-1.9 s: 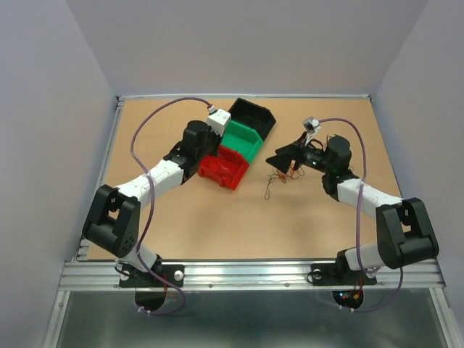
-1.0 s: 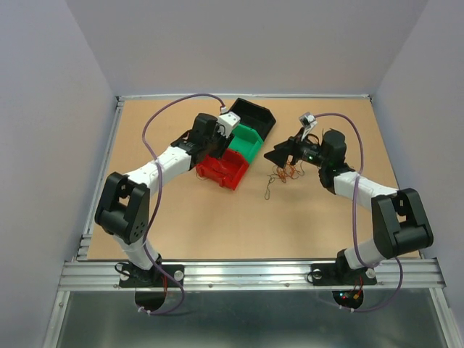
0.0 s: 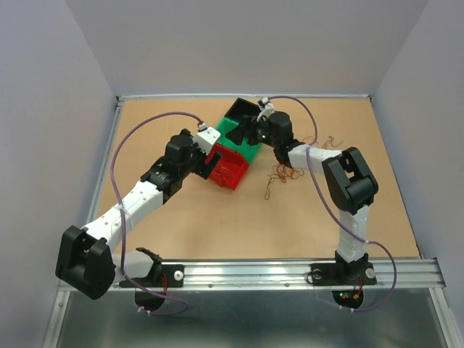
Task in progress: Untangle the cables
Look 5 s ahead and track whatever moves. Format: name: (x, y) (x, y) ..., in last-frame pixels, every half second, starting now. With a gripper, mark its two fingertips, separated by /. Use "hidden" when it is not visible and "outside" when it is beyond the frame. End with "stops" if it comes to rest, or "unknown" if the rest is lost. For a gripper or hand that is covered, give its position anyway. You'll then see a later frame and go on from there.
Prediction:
thin black cable: (222, 173) (222, 173) (219, 173) (212, 178) (212, 178) (212, 178) (212, 178) (211, 176) (213, 162) (214, 164) (215, 168)
robot's left gripper: (191, 147)/(211, 162) (188, 150)/(204, 161) (189, 154)/(203, 164) (193, 157)/(203, 164) (192, 157)/(201, 164) (193, 163)/(202, 174) (196, 174)/(202, 181) (199, 176)/(199, 176) (201, 146)/(201, 146) (208, 147)/(208, 147) (205, 152)/(205, 152)
robot's right gripper: (225, 135)/(239, 133) (210, 141)/(219, 141) (217, 139)/(217, 139) (216, 144)/(216, 144) (217, 146)/(217, 146) (217, 146)/(217, 146) (217, 146)/(217, 146) (215, 148)/(215, 148) (214, 155)/(214, 155) (210, 170)/(210, 170) (215, 168)/(216, 167)

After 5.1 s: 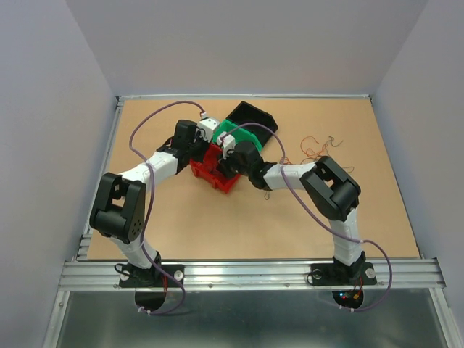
robot's left gripper: (205, 152)/(205, 152) (206, 152)/(206, 152) (208, 153)/(208, 153) (206, 152)/(211, 156) (197, 137)/(212, 148) (192, 148)/(197, 150) (202, 150)/(202, 150) (208, 155)/(208, 155) (207, 163)/(207, 163) (207, 161)/(207, 161) (204, 153)/(208, 156)
robot's right gripper: (215, 169)/(218, 166) (218, 162)/(225, 156) (217, 170)/(220, 167) (220, 171)/(220, 171) (221, 171)/(221, 171) (221, 171)/(221, 171) (216, 166)/(216, 166) (221, 170)/(222, 169) (221, 162)/(225, 158) (227, 157)/(235, 152) (234, 155)/(243, 150)

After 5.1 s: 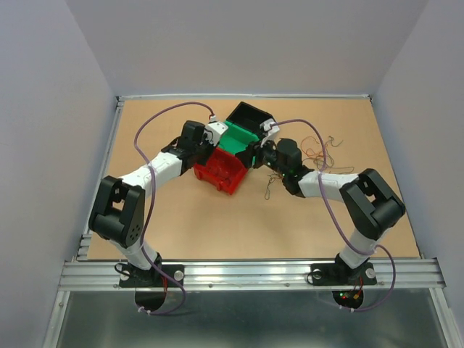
thin black cable: (281, 178) (281, 178) (281, 178) (279, 178) (270, 175) (279, 174) (283, 171) (301, 171) (311, 173) (305, 168) (308, 165)
thin orange cable: (286, 171) (286, 171) (286, 171) hidden (270, 178) (280, 181) (283, 177) (298, 186) (305, 199) (295, 191) (304, 191)
orange and grey cable tangle: (320, 154) (320, 154) (320, 154) (320, 154) (320, 154) (315, 158) (311, 159) (309, 162) (312, 167) stops
robot's left gripper: (204, 152)/(208, 156) (199, 148)/(210, 157) (192, 138)/(211, 152) (193, 137)/(212, 152) (209, 144)/(225, 163) (245, 141)/(256, 166) (270, 155)/(276, 171) (274, 160)/(274, 161) (270, 152)/(276, 174) (279, 171)/(280, 194) (290, 179)/(291, 201)
robot's right gripper: (236, 153)/(246, 148) (272, 142)/(290, 143) (266, 166)/(281, 164) (263, 183)/(266, 182) (265, 165)/(265, 165) (273, 160)/(273, 160) (282, 146)/(282, 146) (311, 136)/(311, 136) (316, 135)/(316, 135) (317, 129)/(317, 129) (309, 124)/(309, 124)

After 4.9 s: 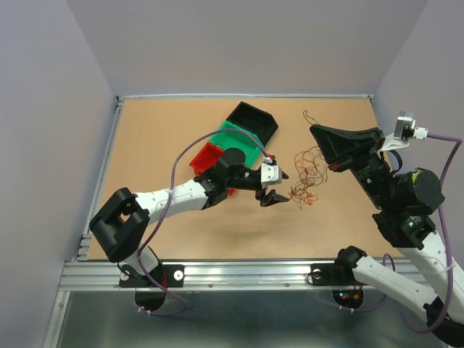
thin black cable: (308, 167) (308, 157) (304, 154) (309, 147) (331, 131) (364, 118) (341, 136) (297, 152) stops
thin orange cable: (304, 193) (304, 180) (300, 187) (301, 182) (304, 181) (298, 191) (298, 220) stops
robot's left gripper: (289, 178)/(289, 199) (292, 176)/(295, 194) (291, 176)/(294, 187) (293, 177)/(293, 177) (290, 184)/(290, 184) (290, 181)/(290, 182) (272, 154)/(282, 174) (270, 149)/(278, 175) (278, 164)/(282, 188) (275, 160)/(278, 185) (282, 166)/(285, 189)
robot's right gripper: (309, 124)/(309, 124) (313, 115)/(313, 115) (310, 108)/(310, 108) (320, 101)/(320, 101) (374, 56)/(374, 56) (427, 37)/(427, 37) (386, 42)/(386, 42) (303, 61)/(303, 61) (288, 64)/(288, 64) (291, 67)/(291, 67) (292, 67)/(292, 67)

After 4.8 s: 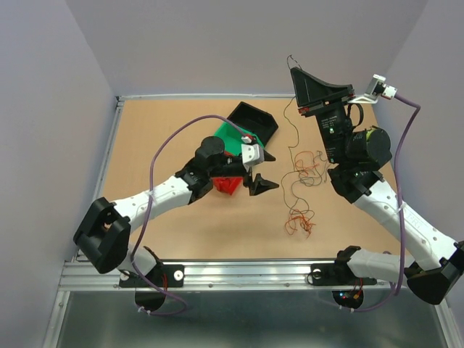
thin black cable: (293, 152) (295, 156) (289, 169) (278, 158) (276, 149) (281, 147) (284, 134) (284, 109) (281, 115) (283, 121) (282, 117)
thin orange cable: (299, 222) (299, 221) (286, 210) (272, 190) (259, 182) (259, 185) (266, 179) (266, 178) (258, 178) (264, 187) (267, 192)
robot's left gripper: (276, 160)/(279, 185) (290, 175)/(290, 178) (276, 156)/(276, 156) (273, 132)/(273, 132) (271, 119)/(271, 119) (284, 120)/(284, 120) (287, 94)/(287, 94) (272, 73)/(272, 73) (279, 80)/(279, 80) (284, 83)/(284, 83) (284, 83)/(284, 83)
robot's right gripper: (292, 67)/(292, 67) (292, 67)/(292, 67) (333, 138)/(333, 138) (284, 165)/(284, 165) (255, 179)/(269, 163) (256, 170)/(263, 164) (263, 175)/(266, 173) (289, 176)/(289, 176) (278, 175)/(295, 169) (258, 160)/(273, 148) (253, 156)/(258, 153)

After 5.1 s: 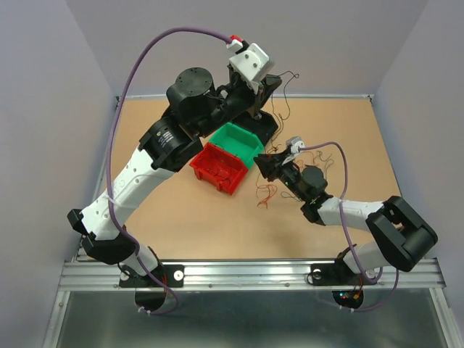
thin black cable: (281, 115) (277, 99) (274, 105) (258, 114) (242, 138) (231, 146) (222, 154) (217, 160) (216, 161) (222, 168) (225, 173)
thin orange cable: (267, 191) (275, 195) (285, 192) (289, 189) stops
robot's left gripper: (281, 78)/(281, 78) (263, 57)/(263, 57) (260, 61)/(260, 61) (250, 78)/(250, 78) (231, 105)/(231, 105) (221, 121)/(221, 121) (202, 124)/(202, 124) (193, 124)/(193, 124) (187, 122)/(187, 122) (205, 130)/(205, 130) (212, 145)/(212, 145)
robot's right gripper: (254, 156)/(257, 154) (270, 166)/(270, 166) (295, 164)/(311, 171) (300, 156)/(317, 162) (283, 152)/(300, 150) (260, 161)/(272, 149) (255, 146)/(264, 132) (245, 161)/(251, 154) (233, 159)/(238, 154) (233, 162)/(238, 158) (220, 167)/(229, 156)

